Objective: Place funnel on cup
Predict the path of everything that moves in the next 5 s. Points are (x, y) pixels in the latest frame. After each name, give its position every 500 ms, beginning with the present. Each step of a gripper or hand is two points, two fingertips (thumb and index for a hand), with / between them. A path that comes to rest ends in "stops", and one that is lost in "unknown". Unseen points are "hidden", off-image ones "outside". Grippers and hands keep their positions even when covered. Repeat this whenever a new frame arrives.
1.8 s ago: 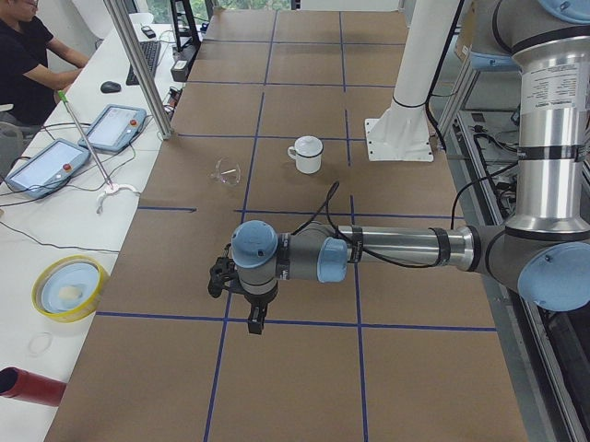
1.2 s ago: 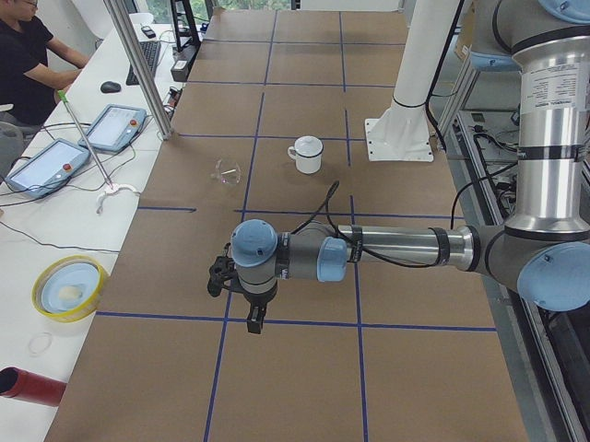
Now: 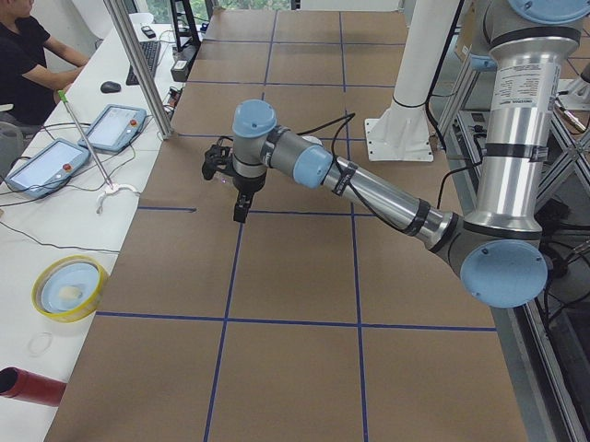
white round lid: (309, 146) (309, 146) (309, 146) (309, 146) (309, 146) (309, 146) (309, 146) (309, 146) (309, 146) (304, 146) (294, 147)
human hand on the left: outside (80, 35)/(85, 41) (69, 28)/(72, 30) (56, 20)/(57, 16) (45, 14)/(44, 6) stops
robot's left gripper: (242, 221)/(251, 194) (253, 179)/(260, 156) (272, 156)/(276, 136) (294, 136)/(296, 120) (315, 137)/(314, 121) (316, 143)/(314, 127) (315, 145)/(314, 132) (311, 146)/(310, 135) (309, 146)/(309, 136) (309, 143)/(309, 137) (297, 137)/(297, 131)

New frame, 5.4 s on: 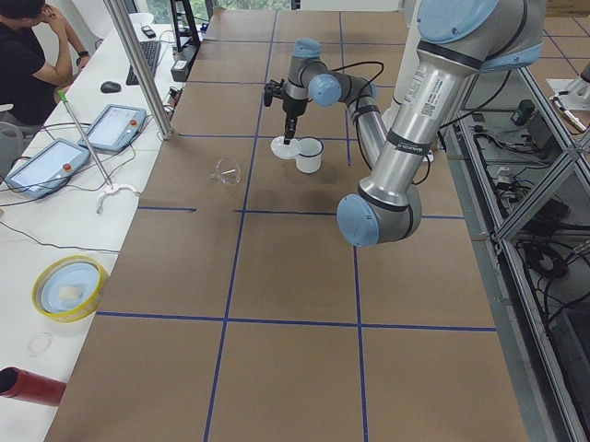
white round lid: (286, 147) (284, 165) (282, 182) (281, 193) stops
clear funnel: (228, 172) (228, 172) (228, 172) (228, 172) (228, 172) (228, 172) (228, 172) (228, 172) (231, 162) (238, 151) (262, 141)
robot's left gripper: (286, 144)/(287, 138) (281, 176)/(282, 169) (278, 192)/(279, 185) (276, 187)/(278, 172) (261, 163)/(253, 144) (237, 161)/(224, 143) (229, 166)/(215, 148) (230, 171)/(217, 155) (224, 159)/(222, 157) (228, 139)/(228, 138) (249, 124)/(249, 123)

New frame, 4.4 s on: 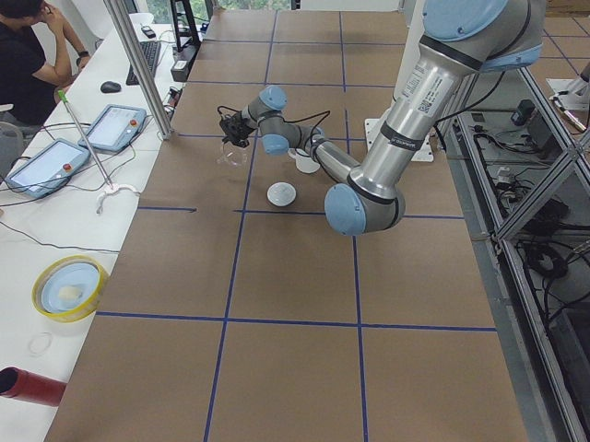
clear funnel: (233, 154) (256, 143) (280, 133) (293, 132) (300, 138) (308, 143) stops
robot's left gripper: (226, 143)/(225, 142) (244, 126)/(244, 125) (272, 120)/(272, 119) (297, 120)/(297, 119) (310, 122)/(309, 122) (309, 127)/(309, 126) (306, 133)/(303, 124) (297, 136)/(294, 120) (263, 148)/(266, 130) (230, 194)/(240, 174) (233, 266)/(245, 239)

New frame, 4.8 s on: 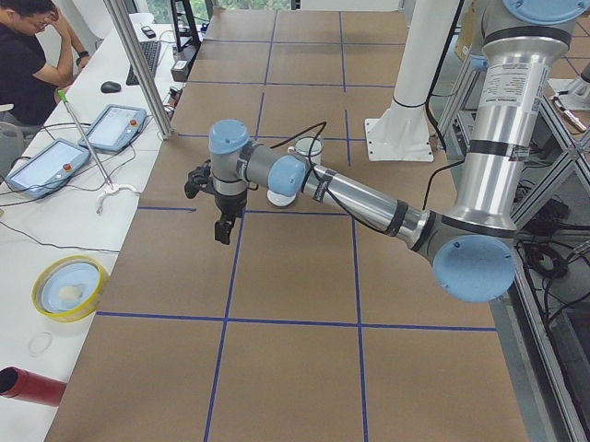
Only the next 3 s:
robot's left gripper: (226, 242)/(238, 218) (247, 307)/(257, 276) (253, 321)/(262, 288) (256, 323)/(264, 290) stops

